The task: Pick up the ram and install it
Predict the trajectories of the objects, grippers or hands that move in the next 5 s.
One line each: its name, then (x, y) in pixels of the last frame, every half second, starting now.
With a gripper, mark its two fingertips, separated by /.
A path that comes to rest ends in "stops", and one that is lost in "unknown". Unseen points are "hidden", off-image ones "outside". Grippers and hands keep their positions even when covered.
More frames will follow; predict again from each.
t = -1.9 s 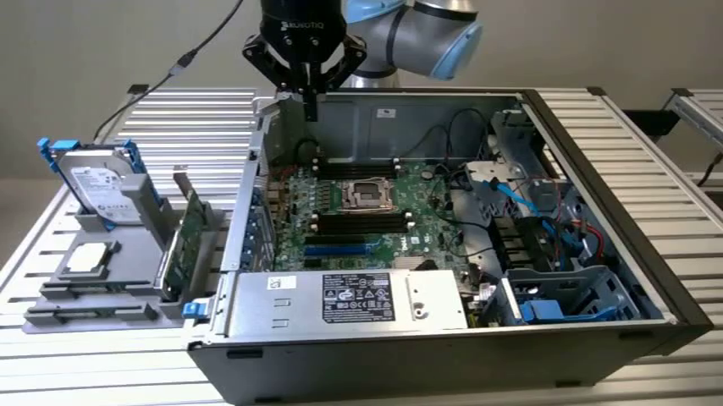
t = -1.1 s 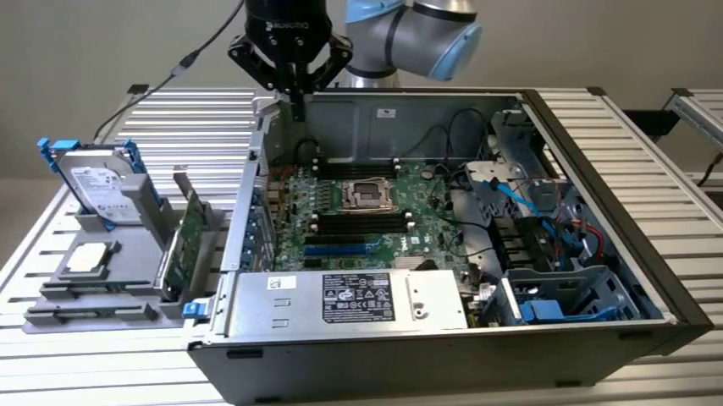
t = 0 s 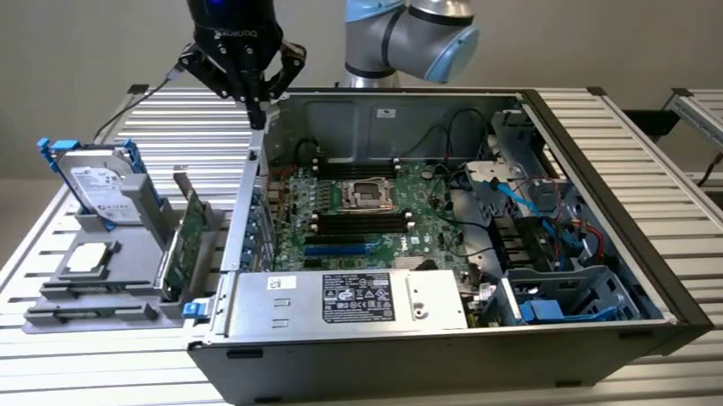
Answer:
gripper: (258, 124)/(257, 124) (243, 129)/(242, 129) (227, 135)/(226, 135) (209, 142)/(209, 142) (192, 148)/(191, 148) (171, 156)/(171, 156) (149, 163)/(149, 163) (126, 169)/(126, 169) (105, 177)/(105, 177) (91, 186)/(91, 186) (82, 196)/(82, 196)

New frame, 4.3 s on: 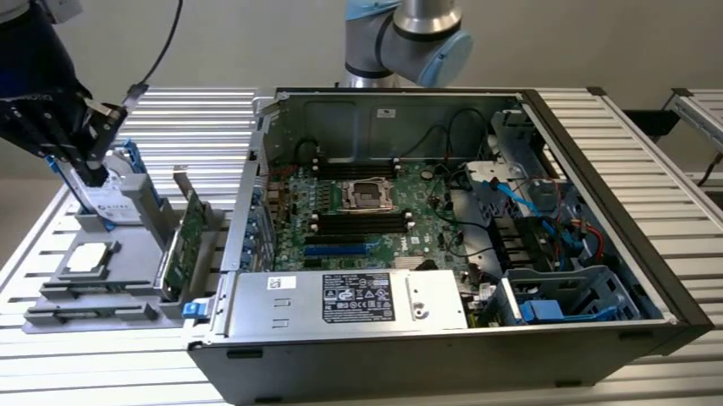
gripper: (96, 182)/(95, 182) (86, 192)/(85, 192) (77, 201)/(77, 201) (68, 210)/(68, 210) (64, 215)/(64, 215) stops

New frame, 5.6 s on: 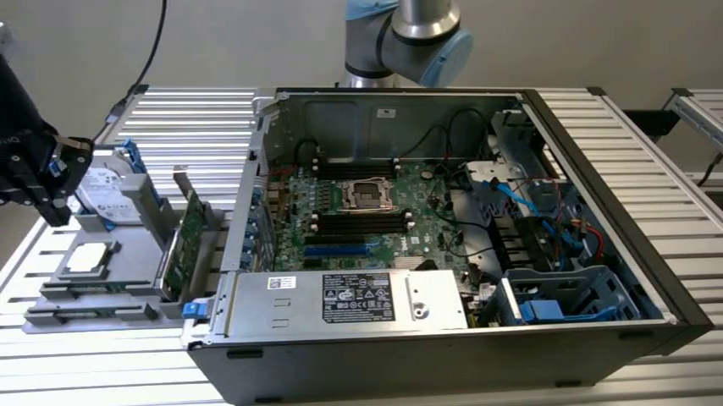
gripper: (61, 221)/(60, 221) (61, 223)/(61, 223) (63, 226)/(62, 226) (64, 228)/(63, 228) (64, 230)/(63, 230) (64, 232)/(64, 232) (64, 234)/(64, 234) (65, 235)/(64, 235) stops

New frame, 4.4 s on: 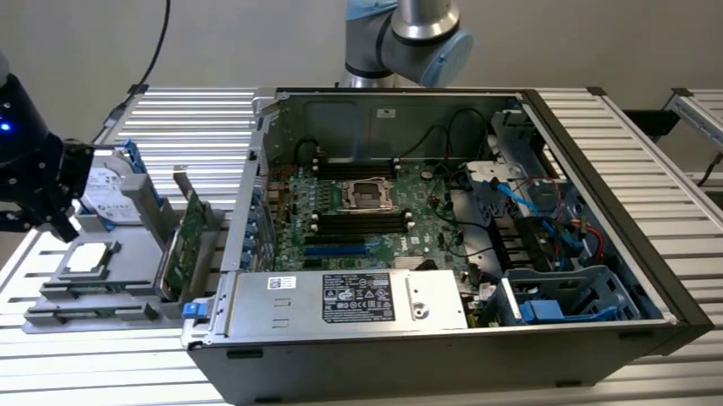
gripper: (66, 238)/(65, 238) (66, 239)/(66, 239) (67, 240)/(67, 241) (68, 241)/(67, 242) (69, 243)/(68, 243) (69, 243)/(69, 244) (69, 243)/(69, 244) (72, 239)/(66, 248) (75, 242)/(66, 256) (77, 250)/(68, 265) (79, 259)/(70, 273)

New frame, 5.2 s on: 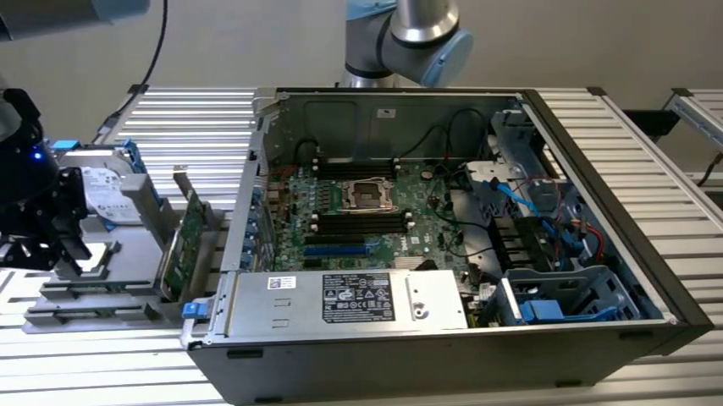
gripper: (80, 262)/(71, 277) (82, 270)/(73, 285) (83, 279)/(75, 294) (86, 287)/(78, 302) (88, 293)/(80, 308) (90, 297)/(83, 312) (92, 301)/(86, 316) (97, 300)/(91, 315) stops

